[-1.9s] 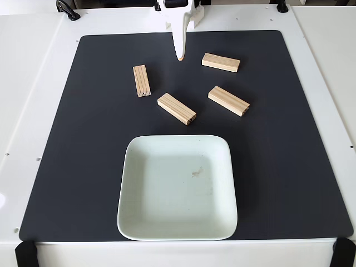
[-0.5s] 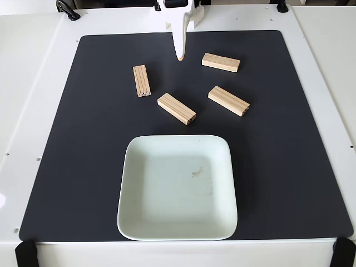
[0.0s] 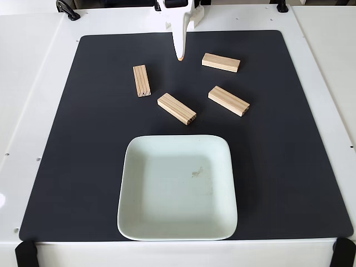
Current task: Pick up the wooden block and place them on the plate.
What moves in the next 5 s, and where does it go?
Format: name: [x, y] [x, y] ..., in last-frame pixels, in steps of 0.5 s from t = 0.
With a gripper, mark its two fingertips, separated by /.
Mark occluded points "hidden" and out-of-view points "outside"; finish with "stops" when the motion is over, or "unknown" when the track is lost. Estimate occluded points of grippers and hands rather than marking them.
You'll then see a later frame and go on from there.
gripper: [179, 62]/[179, 62] [179, 62]/[179, 62] [179, 62]/[179, 62] [179, 62]/[179, 62] [179, 62]/[179, 62] [180, 61]/[180, 61] [182, 54]/[182, 54] [180, 11]/[180, 11] [148, 11]/[148, 11] [147, 30]/[147, 30] [146, 41]/[110, 51]

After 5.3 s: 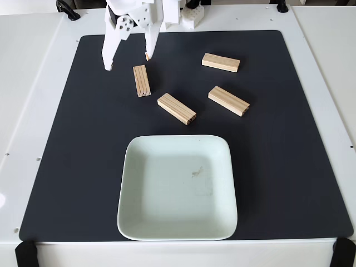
wooden block: [142, 81] [142, 81] [142, 81] [142, 81] [142, 81] [142, 81] [143, 71] [137, 79] [146, 143] [172, 186] [185, 192]
gripper: [148, 57]/[113, 70] [155, 69]/[122, 82] [156, 73]/[124, 86] [158, 71]/[127, 85] [156, 76]/[124, 89] [154, 80]/[146, 83] [155, 73]/[147, 76] [133, 64]/[130, 66] [152, 144]/[152, 147] [166, 193]/[167, 197] [188, 193]/[189, 198]

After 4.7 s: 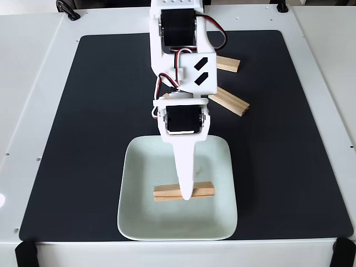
wooden block: [184, 191] [186, 192] [187, 199] [189, 207] stops
gripper: [184, 193]/[185, 197] [187, 194]/[188, 198] [186, 189]/[190, 210] [179, 165]/[180, 174] [205, 80]/[205, 80] [238, 66]/[238, 66] [234, 84]/[234, 84] [226, 76]/[210, 98] [232, 79]/[222, 97] [230, 90]/[220, 107] [228, 91]/[217, 108]

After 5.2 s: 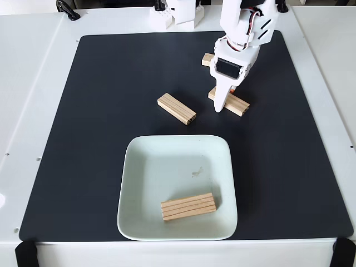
wooden block: [229, 101] [229, 101] [230, 101] [226, 87] [205, 99] [182, 165] [179, 196] [173, 201] [172, 207] [173, 214] [174, 216]
gripper: [230, 94]/[219, 110] [232, 97]/[221, 112] [233, 97]/[229, 103] [237, 86]/[234, 92] [198, 94]/[199, 96] [185, 172]/[186, 175] [183, 201]/[183, 206] [176, 203]/[176, 207] [182, 199]/[183, 212] [201, 149]/[206, 160] [206, 87]/[206, 87]

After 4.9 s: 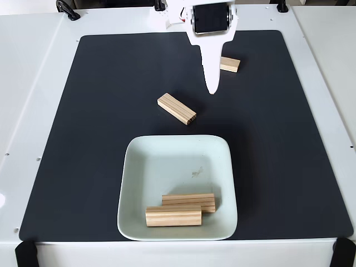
wooden block: [177, 108] [177, 108] [177, 108] [177, 108] [177, 108] [177, 108] [177, 108] [179, 107] [189, 76] [179, 72] [170, 139]
gripper: [211, 92]/[211, 92] [185, 88]/[185, 88] [169, 88]/[169, 88] [169, 92]/[150, 106] [182, 99]/[163, 114] [184, 102]/[166, 117] [184, 107]/[167, 121] [184, 107]/[178, 112] [193, 78]/[189, 83] [182, 76]/[181, 76] [172, 139]/[173, 142]

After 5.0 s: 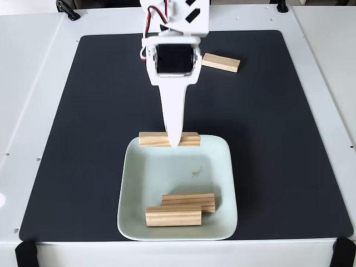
wooden block: [170, 139] [171, 173] [175, 180] [170, 191] [169, 184] stops
gripper: [172, 139]/[173, 142] [172, 179]/[175, 184] [178, 181]/[179, 186] [178, 178]/[183, 200] [186, 160]/[199, 189] [211, 95]/[211, 95] [230, 40]/[230, 40] [233, 20]/[233, 20] [237, 35]/[237, 35] [229, 45]/[229, 45] [225, 47]/[225, 47]

